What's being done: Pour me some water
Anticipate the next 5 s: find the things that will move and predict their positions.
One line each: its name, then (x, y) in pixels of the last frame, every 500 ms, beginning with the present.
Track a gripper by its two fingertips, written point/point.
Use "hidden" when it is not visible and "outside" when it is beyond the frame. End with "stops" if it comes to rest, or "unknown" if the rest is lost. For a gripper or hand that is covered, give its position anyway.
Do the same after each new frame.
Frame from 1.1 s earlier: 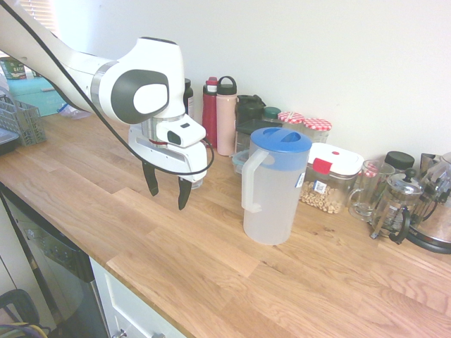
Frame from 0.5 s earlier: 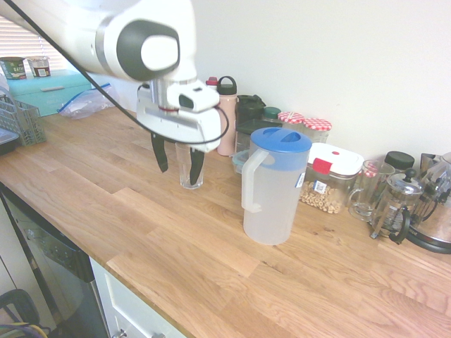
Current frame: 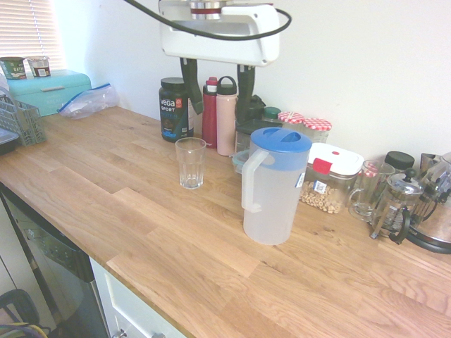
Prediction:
translucent pitcher with blue lid: (274, 186) (274, 186) (274, 186) (274, 186) (274, 186) (276, 178) (273, 159) (227, 119) (215, 124) (218, 137) (219, 145)
gripper: (246, 121)/(208, 112) (273, 159)/(236, 146) (274, 185)/(240, 171) (271, 188)/(245, 178) (264, 187)/(251, 182) (262, 186)/(258, 185) (269, 143)/(264, 142) (230, 103)/(225, 103) (219, 99)/(215, 100) (222, 108)/(218, 109) (222, 117)/(218, 118)

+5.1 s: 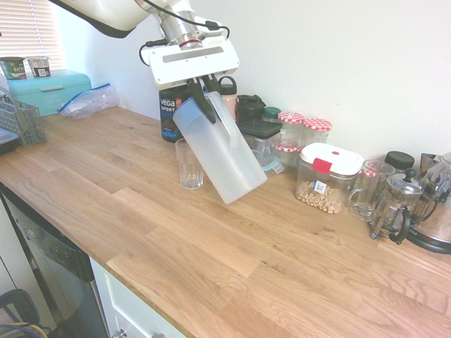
translucent pitcher with blue lid: (219, 146) (222, 142) (221, 146) (221, 153) (223, 146) (231, 145) (241, 148) (261, 169) (271, 183) (273, 184) (275, 187)
gripper: (220, 116)/(217, 117) (222, 111)/(219, 112) (220, 114)/(217, 115) (219, 122)/(216, 123) (223, 110)/(219, 112) (241, 118)/(237, 119) (241, 130)/(236, 130) (253, 159)/(248, 158) (263, 179)/(259, 177) (263, 179)/(259, 178) (266, 184)/(262, 183)

